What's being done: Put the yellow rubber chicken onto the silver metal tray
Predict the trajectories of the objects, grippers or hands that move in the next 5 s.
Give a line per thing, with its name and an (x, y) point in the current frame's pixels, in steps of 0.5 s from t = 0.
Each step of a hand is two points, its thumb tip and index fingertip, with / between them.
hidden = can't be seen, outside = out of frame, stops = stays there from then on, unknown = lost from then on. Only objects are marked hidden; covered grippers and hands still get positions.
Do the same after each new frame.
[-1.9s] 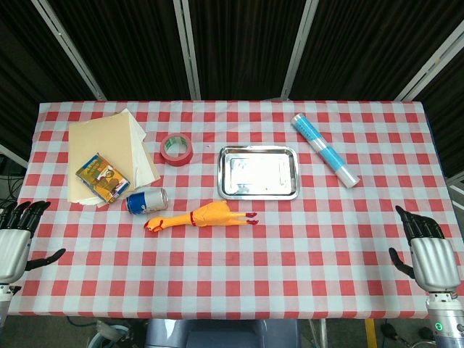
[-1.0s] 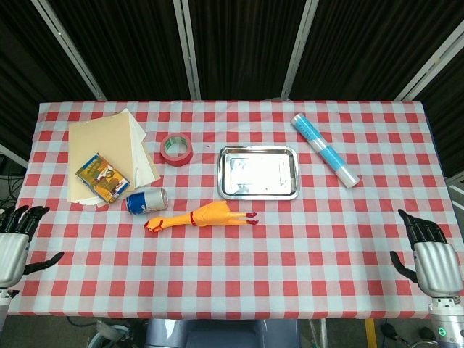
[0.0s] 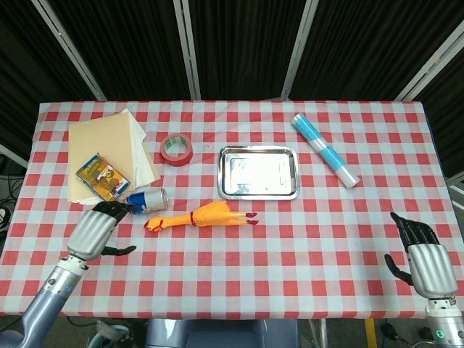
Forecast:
yellow rubber chicken: (205, 217) (205, 217) (205, 217) (206, 217) (206, 217) (205, 214) (207, 211) (215, 207) (232, 214) (254, 220) (266, 220)
left robot hand: (136, 247)/(137, 207) (166, 245)/(167, 207) (184, 244)/(183, 208) (191, 243)/(188, 214) (188, 239)/(185, 219) (184, 232)/(181, 219) (183, 224)/(182, 215) (185, 218)/(186, 208) (198, 218)/(204, 206) (222, 217)/(230, 205) (235, 216)/(244, 203)
right robot hand: (386, 254)/(391, 212) (389, 256)/(393, 213) (392, 257)/(398, 214) (397, 257)/(403, 215) (398, 257)/(405, 215) (400, 259)/(409, 216) (400, 259)/(409, 216) (393, 256)/(400, 213) (358, 253)/(358, 207) (316, 255)/(306, 205) (303, 251)/(290, 201)

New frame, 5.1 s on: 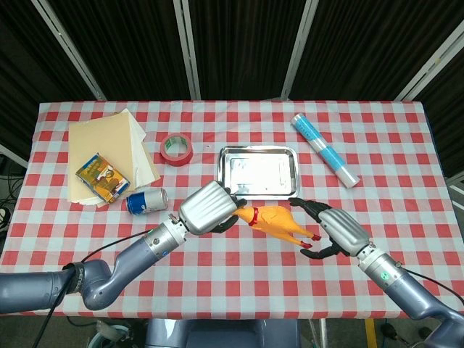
yellow rubber chicken: (268, 220) (278, 220) (284, 221) (285, 222) (283, 220) (283, 222) (282, 219) stops
left robot hand: (237, 215)/(246, 203) (249, 217)/(258, 204) (256, 219)/(265, 205) (257, 221)/(265, 208) (256, 220)/(265, 207) (254, 218)/(263, 205) (253, 217)/(262, 204) (254, 220)/(262, 208) (254, 219)/(262, 206) (253, 216)/(261, 203) (254, 216)/(262, 202)
right robot hand: (301, 250)/(289, 199) (290, 243)/(278, 194) (288, 234)/(280, 192) (288, 232)/(284, 205) (286, 230)/(283, 204) (291, 234)/(281, 202) (294, 232)/(284, 203) (296, 228)/(287, 202) (297, 228)/(287, 199) (300, 234)/(288, 192) (300, 236)/(288, 193)

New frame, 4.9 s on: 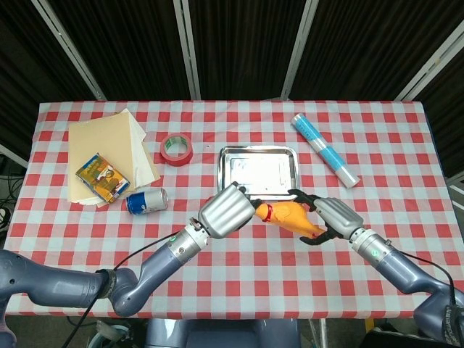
yellow rubber chicken: (281, 216) (285, 218) (287, 214) (286, 209) (281, 206) (266, 191) (247, 167) (259, 167) (263, 170) (260, 175) (260, 175)
left robot hand: (253, 215)/(261, 202) (258, 216)/(266, 203) (260, 217)/(268, 204) (258, 215)/(264, 202) (251, 210)/(257, 196) (234, 197)/(238, 182) (219, 177)/(219, 162) (234, 177)/(233, 164) (242, 181)/(239, 162) (240, 187)/(234, 142) (201, 188)/(196, 139)
right robot hand: (300, 238)/(288, 191) (297, 231)/(288, 199) (296, 224)/(290, 199) (300, 223)/(296, 185) (312, 228)/(311, 172) (334, 229)/(338, 173) (355, 229)/(364, 174) (361, 228)/(371, 173) (368, 228)/(381, 173) (368, 228)/(382, 172) (372, 225)/(388, 169)

